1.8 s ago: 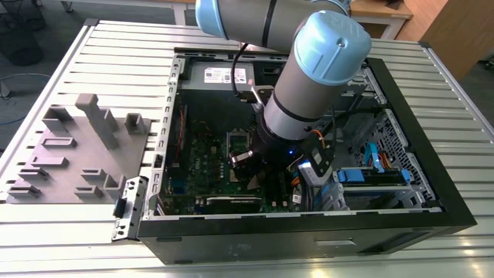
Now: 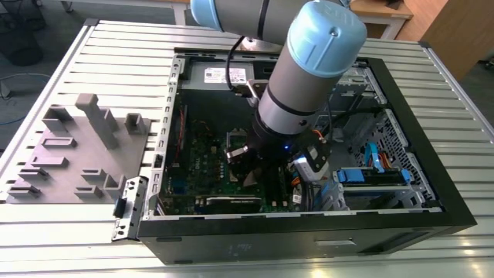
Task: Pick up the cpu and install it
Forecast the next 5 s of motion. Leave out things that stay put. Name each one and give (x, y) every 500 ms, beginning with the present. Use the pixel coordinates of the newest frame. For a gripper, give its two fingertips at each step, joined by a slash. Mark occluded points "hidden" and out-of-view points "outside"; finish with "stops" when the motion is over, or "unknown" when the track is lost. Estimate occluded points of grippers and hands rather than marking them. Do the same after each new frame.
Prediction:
square silver CPU: (251, 178) (250, 176) (249, 175) (247, 174) (246, 173) (245, 172) stops
gripper: (259, 179)/(245, 183) (259, 178)/(244, 181) (258, 176)/(244, 179) (257, 175)/(242, 178) (255, 175)/(240, 177) (255, 174)/(240, 177) (255, 174)/(239, 176) stops

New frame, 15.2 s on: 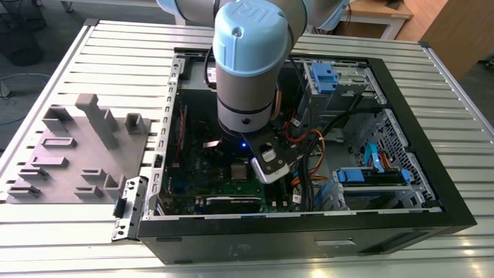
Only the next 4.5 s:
gripper: (254, 175)/(233, 176) (254, 175)/(233, 176) (254, 174)/(233, 175) (254, 173)/(233, 173) (255, 170)/(233, 171) (255, 169)/(233, 170) (254, 169)/(233, 170) (250, 170)/(238, 170) (245, 170)/(243, 170) (244, 170)/(244, 170)

